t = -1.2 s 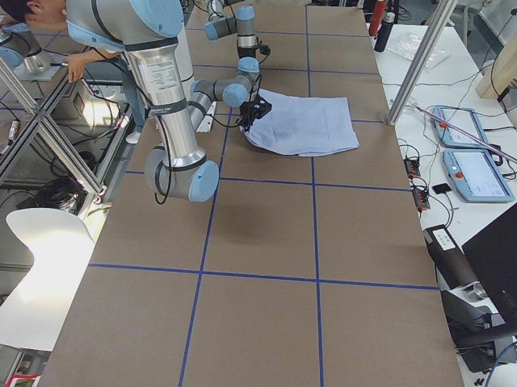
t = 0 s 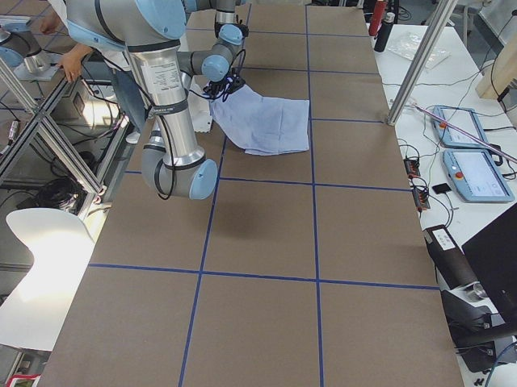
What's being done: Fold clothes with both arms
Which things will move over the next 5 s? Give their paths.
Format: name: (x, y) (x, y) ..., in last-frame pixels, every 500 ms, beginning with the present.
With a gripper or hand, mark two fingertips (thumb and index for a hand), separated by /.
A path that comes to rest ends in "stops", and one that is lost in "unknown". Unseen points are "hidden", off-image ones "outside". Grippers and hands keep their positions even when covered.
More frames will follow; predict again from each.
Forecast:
light blue garment: (262, 121) (267, 121) (273, 122) (278, 122) (281, 121) (282, 122) stops
human hand: (81, 73)/(75, 81) (69, 77)/(70, 85) (58, 81)/(66, 89) (49, 84)/(62, 92) stops
robot's left gripper: (223, 70)/(223, 70) (241, 69)/(241, 69) (268, 68)/(268, 68) (284, 75)/(284, 75) (293, 81)/(293, 81) (296, 85)/(296, 85) (296, 85)/(296, 85) (296, 80)/(302, 82) (304, 64)/(310, 68) (315, 30)/(317, 37) outside/(318, 5)
robot's right gripper: (212, 100)/(212, 100) (230, 94)/(230, 94) (257, 98)/(256, 98) (278, 106)/(278, 106) (293, 109)/(293, 110) (301, 117)/(301, 117) (302, 118)/(300, 120) (308, 111)/(299, 122) (315, 111)/(306, 125) (318, 133)/(315, 150) (312, 168)/(315, 187)

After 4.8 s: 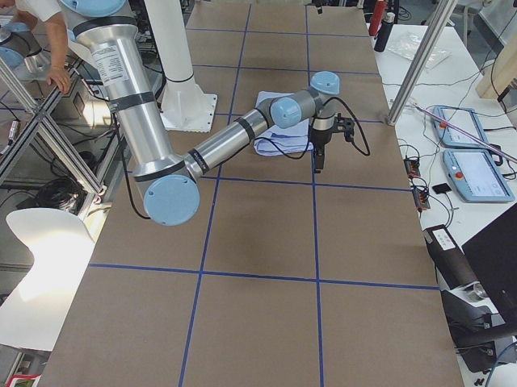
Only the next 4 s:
robot's left gripper: (320, 7)/(320, 15) outside outside outside outside outside stops
robot's right gripper: (315, 154)/(317, 172) (303, 191)/(306, 214) (295, 214)/(294, 239) (290, 232)/(287, 257) (280, 241)/(276, 267) (277, 247)/(272, 273) stops

